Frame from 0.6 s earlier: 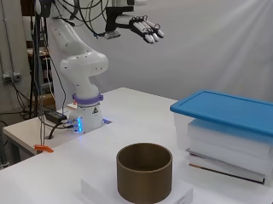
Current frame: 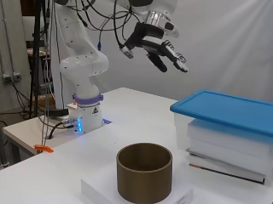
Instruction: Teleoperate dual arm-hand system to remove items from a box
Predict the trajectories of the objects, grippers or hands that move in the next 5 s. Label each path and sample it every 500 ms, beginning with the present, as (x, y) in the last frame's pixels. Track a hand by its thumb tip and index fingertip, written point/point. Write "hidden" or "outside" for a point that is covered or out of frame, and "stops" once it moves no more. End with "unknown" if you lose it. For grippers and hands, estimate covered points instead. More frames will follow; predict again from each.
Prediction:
blue plastic lid: (232, 112) (232, 112) (232, 112) (233, 111) (234, 110) (245, 109) (261, 116) (261, 116) (261, 116) hidden hidden
five-fingered robot hand: (165, 70)/(186, 70) (171, 82)/(194, 81) (178, 93)/(202, 91) (181, 96)/(205, 92) (183, 97)/(207, 92) (190, 88)/(212, 82) (198, 84)/(219, 81) (202, 90)/(220, 92) (205, 99)/(217, 105) (209, 103)/(223, 112) (223, 98)/(239, 109)

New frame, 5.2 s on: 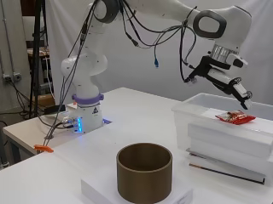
red snack packet: (236, 118) (235, 118) (234, 116) (233, 115) (226, 102) (215, 80) (204, 57) (172, 84) (140, 111) (135, 153) (137, 170)
five-fingered robot hand: (230, 94)/(249, 106) (224, 105)/(243, 114) (223, 106)/(243, 116) (224, 105)/(249, 115) (218, 95)/(242, 101) (209, 77)/(227, 77) (199, 59)/(212, 54) (169, 83)/(178, 82) (139, 108)/(143, 111) (135, 113)/(149, 120) (58, 88)/(70, 96)

